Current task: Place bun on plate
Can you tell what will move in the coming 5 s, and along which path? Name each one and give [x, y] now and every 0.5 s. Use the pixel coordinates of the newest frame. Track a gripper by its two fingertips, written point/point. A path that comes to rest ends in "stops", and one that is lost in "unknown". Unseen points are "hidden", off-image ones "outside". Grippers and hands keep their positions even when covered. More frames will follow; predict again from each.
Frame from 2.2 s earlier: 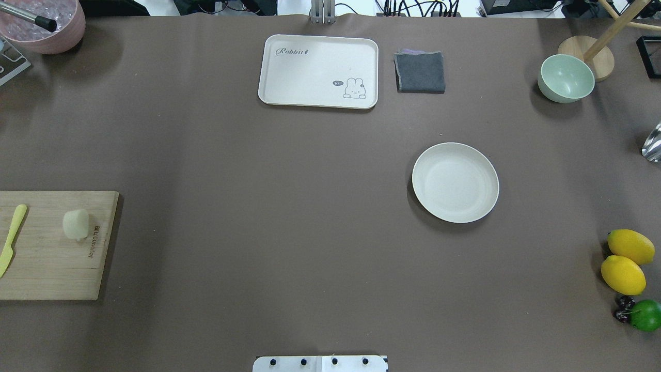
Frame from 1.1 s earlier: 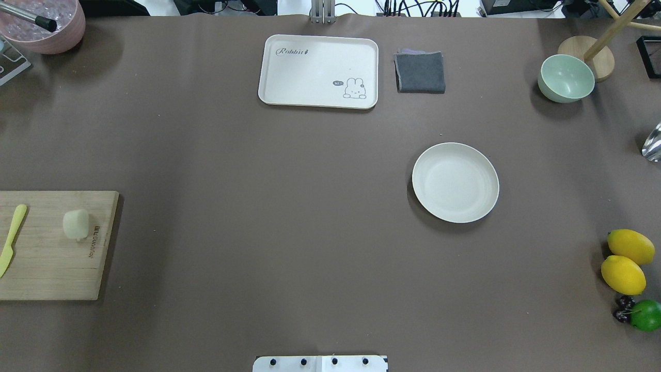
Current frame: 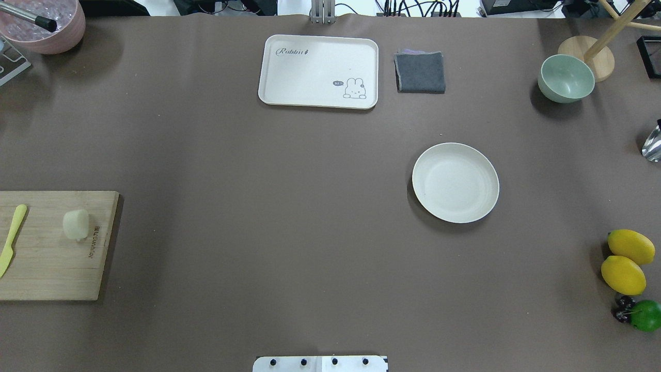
round white plate: [455, 183] [455, 183] [455, 183] [455, 183] [455, 184] [449, 190] [428, 186] [349, 191] [312, 216] [305, 223] [305, 223]
robot's left gripper: outside outside outside outside outside outside/[1, 146] outside/[1, 146] outside/[1, 146] outside/[0, 147] outside outside/[12, 161]
robot's right gripper: outside [567, 149]/[607, 150] [505, 173]/[544, 175] [478, 185]/[510, 186] [481, 189]/[505, 190] [487, 190]/[490, 190] [463, 184]/[465, 185] [393, 195]/[395, 195] [352, 226]/[354, 227] [342, 215]/[360, 221] [372, 170]/[412, 181]

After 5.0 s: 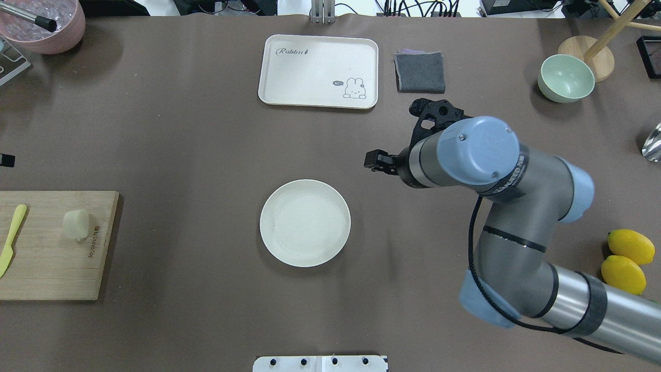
pale steamed bun: [76, 224] [76, 224] [76, 224] [77, 224] [99, 211] [154, 201] [247, 203] [293, 213] [323, 219] stops
robot's left gripper: outside/[14, 162] [23, 196]/[60, 196] [53, 220]/[90, 220] [64, 224]/[90, 224] [85, 217]/[91, 217] [155, 193]/[160, 192] [262, 205]/[268, 204] [301, 223]/[311, 221] [289, 224]/[323, 217] [262, 205]/[302, 200] [151, 159]/[197, 163]
robot's right gripper: [377, 167]/[417, 178] [447, 134]/[490, 139] [498, 128]/[541, 128] [502, 127]/[545, 126] [508, 124]/[552, 125] [535, 132]/[580, 132] [600, 150]/[645, 145] [659, 173]/outside outside outside outside

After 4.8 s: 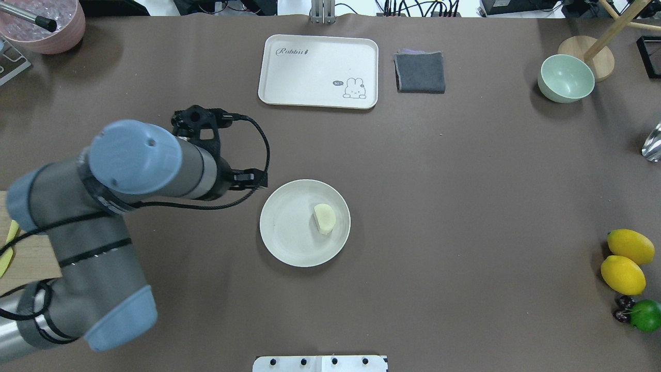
robot's left gripper: [214, 184]/[257, 183] [65, 131]/[113, 143] outside outside outside outside outside outside outside stops

